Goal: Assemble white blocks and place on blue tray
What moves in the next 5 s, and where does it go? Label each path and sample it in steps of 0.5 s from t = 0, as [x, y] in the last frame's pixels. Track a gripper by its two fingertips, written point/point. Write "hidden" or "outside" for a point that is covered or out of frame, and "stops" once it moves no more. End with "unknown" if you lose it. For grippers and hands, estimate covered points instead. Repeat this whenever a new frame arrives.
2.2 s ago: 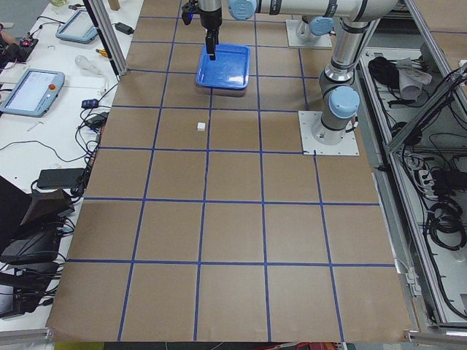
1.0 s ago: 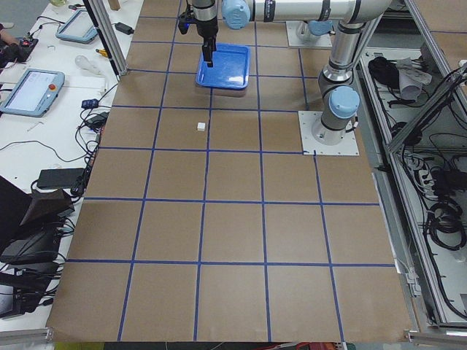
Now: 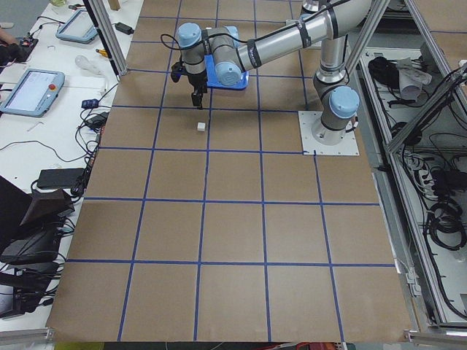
white block: [201, 126] [201, 126] [201, 126] [201, 126] [199, 112] [197, 98] [203, 79] [213, 64] [217, 64] [222, 63] [224, 66]
robot's left gripper: [200, 115]/[205, 100] [199, 125]/[204, 111] [200, 132]/[204, 117] [201, 133]/[204, 122] [200, 130]/[201, 124] [195, 111]/[196, 106] [202, 83]/[203, 78] [214, 67]/[215, 62] [220, 64]/[221, 60] [223, 68]/[224, 63] [225, 72]/[226, 67]
robot's right gripper: outside outside [216, 12]/[202, 13] [216, 23]/[202, 25] [215, 28]/[201, 29] [215, 31]/[202, 31] [211, 32]/[205, 32] [210, 28]/[205, 27] [221, 23]/[215, 23] [232, 35]/[226, 35] [231, 45]/[225, 45]

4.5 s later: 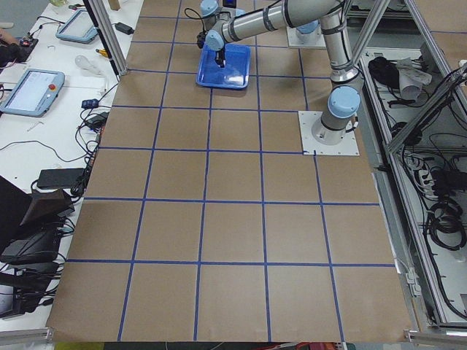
robot's left gripper: [223, 69]/[224, 64] [225, 72]/[226, 67] [225, 73]/[226, 64] [222, 70]/[224, 58] [211, 67]/[213, 55] [205, 67]/[207, 53] [206, 72]/[208, 58] [210, 74]/[211, 59] stops
robot's right gripper: [232, 36]/[226, 36] [231, 46]/[225, 45] [229, 50]/[223, 50] [229, 53]/[223, 52] [227, 56]/[221, 56] [227, 60]/[221, 59] [228, 62]/[222, 62] stops

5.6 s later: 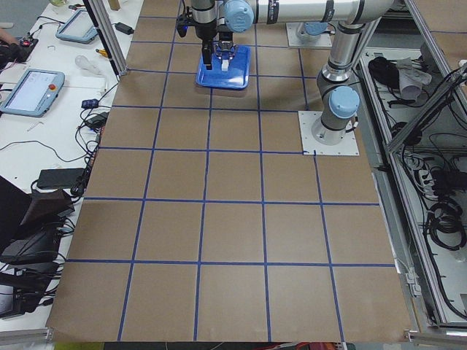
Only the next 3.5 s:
robot's right gripper: [229, 65]/[222, 65] [231, 61]/[215, 60] [224, 49]/[210, 46] [225, 27]/[213, 23] outside outside outside outside

